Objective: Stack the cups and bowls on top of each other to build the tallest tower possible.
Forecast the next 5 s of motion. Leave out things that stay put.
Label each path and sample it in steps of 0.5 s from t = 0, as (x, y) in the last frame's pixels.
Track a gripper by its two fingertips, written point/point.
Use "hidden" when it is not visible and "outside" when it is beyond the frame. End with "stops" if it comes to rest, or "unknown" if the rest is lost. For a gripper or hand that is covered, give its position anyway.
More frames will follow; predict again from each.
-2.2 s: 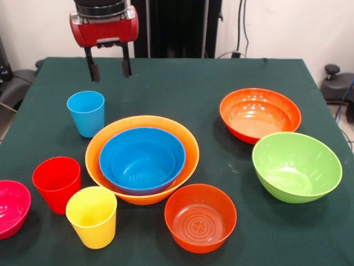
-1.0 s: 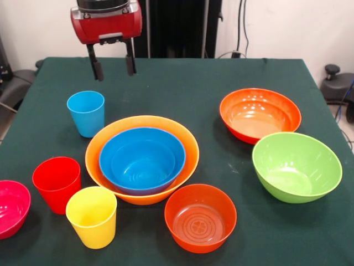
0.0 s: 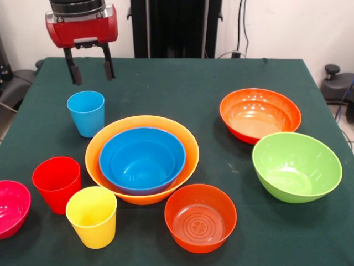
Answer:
gripper: (110, 81)/(86, 84) (108, 92)/(85, 96) (108, 98)/(84, 102) (112, 101)/(89, 105) (113, 103)/(91, 107) (112, 104)/(89, 108) (116, 107)/(94, 111) (130, 112)/(108, 116) (133, 113)/(112, 118) (126, 100)/(104, 104) (121, 91)/(99, 94)

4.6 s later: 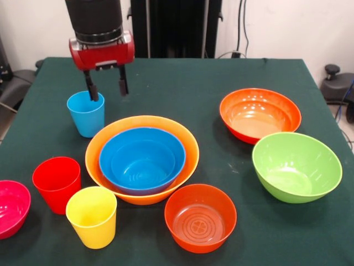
gripper: (124, 97)/(103, 101) (121, 90)/(99, 94) (123, 88)/(101, 92) (129, 87)/(109, 91) (127, 91)/(107, 96) (128, 93)/(108, 98) (127, 94)/(107, 98) (131, 92)/(112, 96) (130, 86)/(111, 90) (119, 82)/(100, 86) (113, 81)/(95, 85)

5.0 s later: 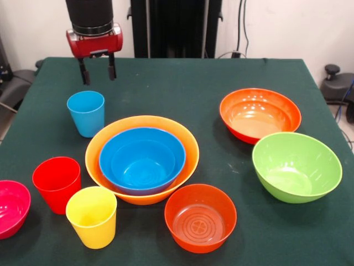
gripper: (113, 81)/(95, 85) (110, 80)/(91, 84) (108, 81)/(89, 85) (107, 86)/(88, 90) (107, 95)/(88, 99) (112, 98)/(92, 102) (120, 100)/(100, 104) (120, 101)/(101, 106) (123, 106)/(104, 110) stops

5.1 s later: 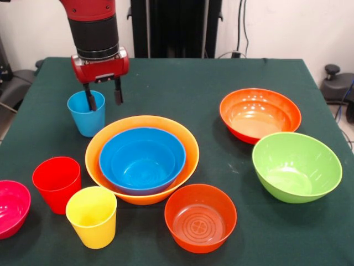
light blue plastic cup: (87, 112) (86, 111) (86, 110) (86, 110) (86, 110) (93, 106) (88, 104) (77, 80) (55, 53) (34, 42) (24, 52)
gripper: (120, 106)/(101, 110) (115, 104)/(96, 108) (115, 99)/(97, 104) (117, 98)/(99, 102) (118, 101)/(101, 106) (118, 106)/(109, 109) (108, 106)/(106, 107) (100, 88)/(100, 88) (81, 44)/(81, 44) (49, 46)/(49, 46) (52, 58)/(52, 58)

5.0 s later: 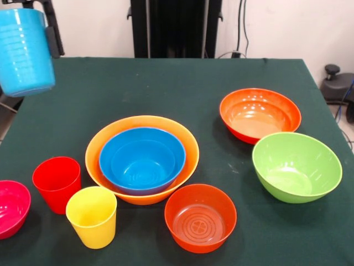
light blue plastic cup: (24, 52) (31, 58) (31, 69) (67, 97) (112, 124) (135, 140) (143, 146) (144, 144) (154, 130) (152, 125) (141, 119)
gripper: (49, 58)/(49, 58) (64, 64)/(64, 64) (64, 76)/(64, 76) (98, 100)/(98, 100) (141, 122)/(141, 122) (161, 139)/(161, 139) (168, 144)/(168, 144) (169, 144)/(169, 144) (176, 131)/(176, 131) (179, 121)/(179, 121) (164, 119)/(164, 119)

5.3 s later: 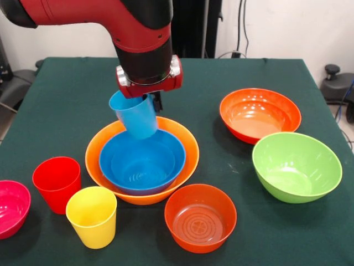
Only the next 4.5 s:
light blue plastic cup: (134, 114) (123, 112) (108, 113) (95, 117) (93, 129) (104, 135) (112, 139) (115, 139) (123, 141) (128, 143)
gripper: (155, 113)/(155, 113) (145, 113)/(145, 113) (133, 114)/(133, 114) (119, 118)/(119, 118) (117, 128)/(117, 128) (132, 138)/(132, 138) (137, 138)/(137, 138) (139, 139)/(139, 139) (148, 141)/(148, 141) (153, 142)/(153, 142)

